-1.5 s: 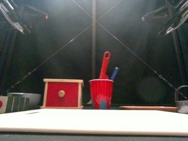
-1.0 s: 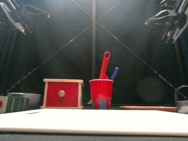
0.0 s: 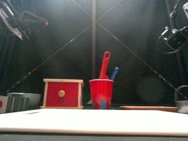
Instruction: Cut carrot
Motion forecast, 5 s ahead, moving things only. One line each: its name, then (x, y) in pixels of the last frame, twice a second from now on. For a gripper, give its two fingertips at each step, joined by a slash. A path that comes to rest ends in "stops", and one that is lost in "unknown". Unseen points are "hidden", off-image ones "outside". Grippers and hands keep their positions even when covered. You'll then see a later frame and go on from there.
orange toy carrot end piece: hidden hidden hidden hidden (150, 83) (114, 96) (101, 101) (107, 103) (99, 105) (88, 104) (77, 104)
toy carrot piece with green top: hidden hidden hidden hidden (137, 83) (108, 94) (98, 100) (103, 102) (97, 103) hidden hidden
robot's left gripper: (46, 22)/(46, 22) (45, 26)/(45, 26) (45, 27)/(45, 27) (45, 27)/(45, 27) (45, 28)/(45, 28) (45, 28)/(45, 28) (45, 30)/(45, 30) (45, 31)/(45, 31) (44, 32)/(44, 32) (44, 32)/(44, 32) (44, 34)/(44, 34)
robot's right gripper: outside outside outside outside (130, 80)/(149, 93) (101, 90)/(116, 103) (88, 95)/(103, 109) (95, 97)/(113, 111) (93, 92)/(115, 110) (96, 86)/(117, 103) (99, 59)/(115, 78)

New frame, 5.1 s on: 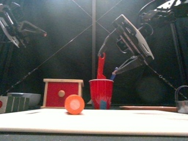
orange toy carrot end piece: (75, 104) (77, 104) (80, 104) (82, 104) (82, 104) (82, 104) (82, 104) (82, 104) (82, 104) (82, 104) (78, 104)
robot's left gripper: (44, 34)/(44, 34) (44, 34)/(44, 34) (45, 34)/(45, 34) (45, 35)/(45, 35) (45, 36)/(45, 36) (46, 36)/(46, 36) (45, 37)/(45, 37) (45, 38)/(45, 38) (45, 39)/(45, 39) stops
robot's right gripper: (99, 54)/(114, 73) (101, 36)/(111, 56) (99, 25)/(104, 43) (102, 36)/(106, 52) (109, 54)/(115, 64) (107, 43)/(112, 56) (106, 38)/(110, 52) (107, 50)/(114, 61) (110, 58)/(118, 67) (110, 61)/(119, 71) (115, 69)/(125, 79)

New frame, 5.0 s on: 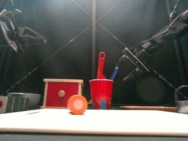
robot's left gripper: (44, 40)/(44, 40) (44, 41)/(44, 41) (44, 41)/(44, 41) (43, 43)/(43, 43) (43, 44)/(43, 44) stops
robot's right gripper: (115, 69)/(124, 78) (110, 63)/(118, 76) (102, 41)/(105, 56) (97, 44)/(101, 58) (108, 50)/(115, 65) (119, 60)/(129, 75) (131, 71)/(145, 83) (133, 66)/(150, 77) (120, 44)/(132, 56) (104, 39)/(114, 50) (95, 46)/(102, 56)

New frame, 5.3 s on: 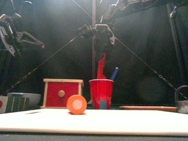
red plastic knife: (101, 79) (101, 79) (100, 79) (97, 81) (96, 81) (95, 81) (96, 81) (96, 80) (96, 73) (94, 63) (91, 53)
robot's left gripper: (42, 45)/(42, 45) (42, 46)/(42, 46) (42, 47)/(42, 47) (42, 47)/(42, 47) (41, 48)/(41, 48) (40, 49)/(40, 49) (40, 50)/(40, 50) (40, 50)/(40, 50) (40, 50)/(40, 50) (42, 47)/(42, 45) (44, 46)/(42, 39)
robot's right gripper: (95, 58)/(101, 63) (96, 64)/(98, 67) (99, 65)/(100, 67) (96, 64)/(97, 65) (90, 67)/(93, 70) (86, 66)/(90, 70) (88, 67)/(92, 70) (90, 69)/(92, 70) (92, 55)/(93, 55) (92, 30)/(92, 31) (96, 22)/(96, 22)

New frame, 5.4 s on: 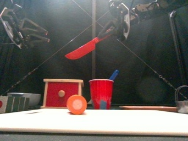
red plastic knife: (89, 46) (87, 44) (87, 44) (87, 43) (86, 44) (85, 48) (84, 62) (87, 74) (86, 83) (86, 87) (87, 91)
robot's left gripper: (48, 40)/(45, 29) (59, 46)/(56, 35) (65, 51)/(62, 40) (68, 52)/(66, 44) (68, 50)/(67, 43) (67, 51)/(66, 47) (62, 59)/(61, 55) (63, 74)/(63, 71) (60, 80)/(59, 77) (60, 81)/(59, 78) (59, 85)/(59, 82)
robot's right gripper: (99, 32)/(99, 34) (102, 32)/(102, 33) (102, 31)/(102, 32) (102, 30)/(102, 32) (101, 32)/(101, 34) (101, 40)/(101, 41) (100, 58)/(100, 59) (105, 70)/(105, 71) (104, 80)/(104, 81) (105, 81)/(105, 82) (106, 87)/(106, 88)

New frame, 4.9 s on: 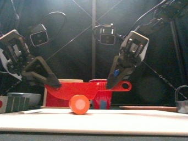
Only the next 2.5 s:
orange toy carrot end piece: (80, 104) (70, 105) (55, 105) stops
red plastic knife: (87, 89) (89, 98) (92, 100) (95, 90) (94, 71) (109, 62)
robot's left gripper: (59, 83)/(59, 81) (59, 100)/(58, 99) (62, 100)/(61, 98) (69, 82)/(68, 79) (79, 65)/(79, 54) (77, 52)/(76, 39)
robot's right gripper: (105, 86)/(105, 87) (107, 100)/(107, 101) (111, 100)/(111, 100) (111, 86)/(111, 87) (110, 68)/(110, 69) (125, 60)/(125, 61)

